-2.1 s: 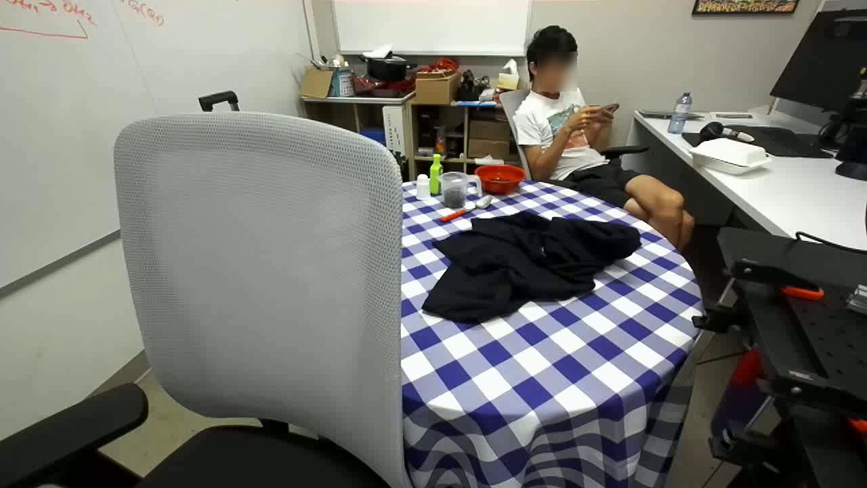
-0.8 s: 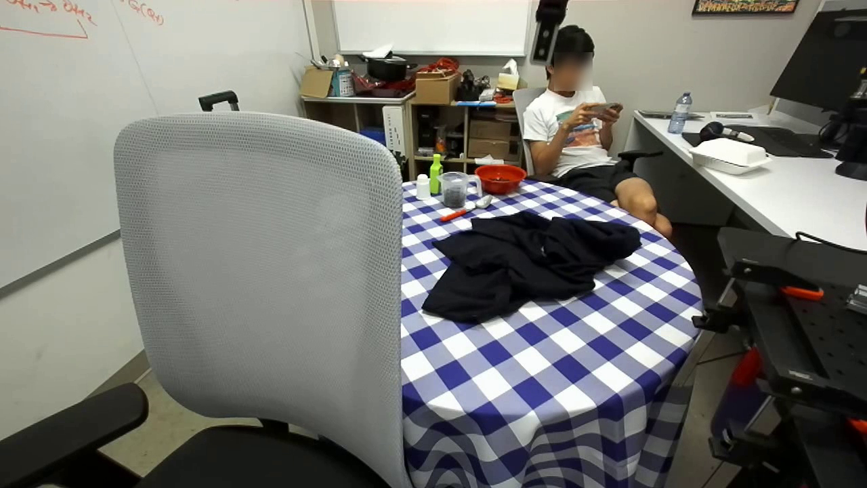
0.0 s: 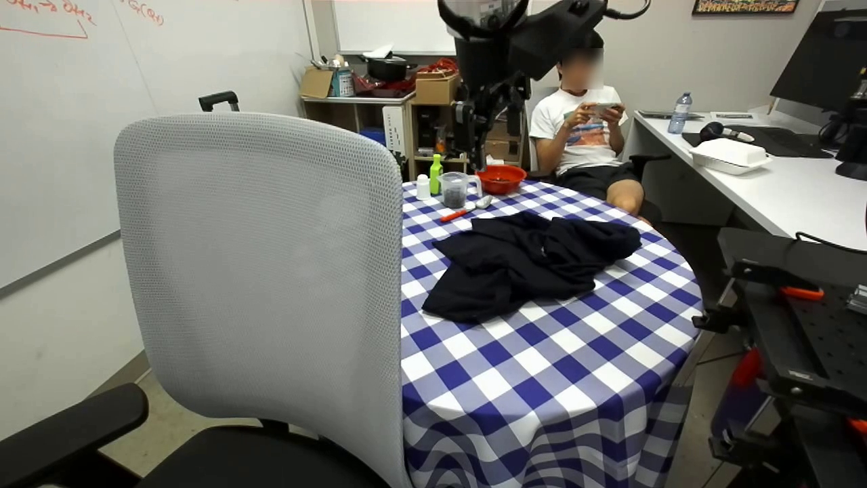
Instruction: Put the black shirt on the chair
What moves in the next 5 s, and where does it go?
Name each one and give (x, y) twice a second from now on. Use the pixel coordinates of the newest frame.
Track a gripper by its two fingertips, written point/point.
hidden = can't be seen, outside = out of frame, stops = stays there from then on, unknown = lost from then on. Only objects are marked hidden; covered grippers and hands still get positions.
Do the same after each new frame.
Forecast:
black shirt with white print: (526, 260) (526, 260) (526, 260) (526, 260) (526, 260) (526, 260) (526, 260) (526, 260) (526, 260) (524, 257) (507, 242)
gripper: (512, 133)/(480, 167) (520, 172)/(479, 204) (518, 174)/(477, 206) (541, 195)/(500, 226) (570, 223)/(531, 253) (560, 258)/(523, 284) (543, 266)/(506, 290) (538, 270)/(502, 292) (525, 275)/(507, 286) (511, 264)/(509, 265) (488, 206)/(486, 206)

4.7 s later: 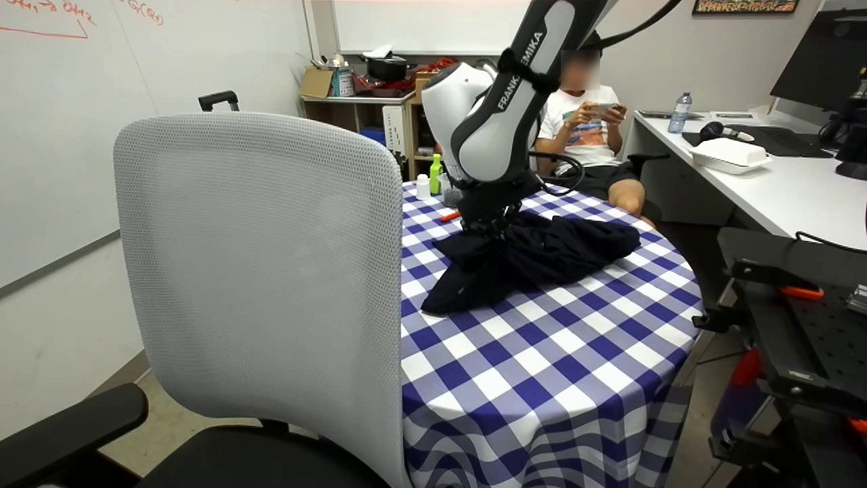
black shirt with white print: (523, 256) (499, 234) (476, 213) (441, 185) (386, 153) (333, 121) (248, 85) (195, 124) (197, 157) (240, 191) (249, 199)
gripper: (504, 247)/(502, 247) (479, 190)/(478, 191) (453, 148)/(451, 149) (409, 64)/(407, 64) outside outside outside outside (136, 65)/(77, 113) (106, 53)/(8, 134) (173, 77)/(113, 141)

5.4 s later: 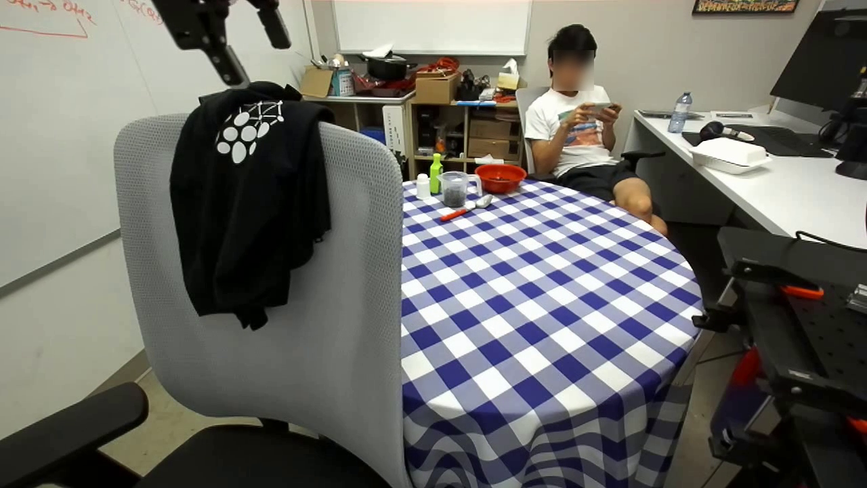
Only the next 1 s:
gripper: (285, 48)/(247, 86) (383, 71)/(345, 96) (460, 107)/(425, 129)

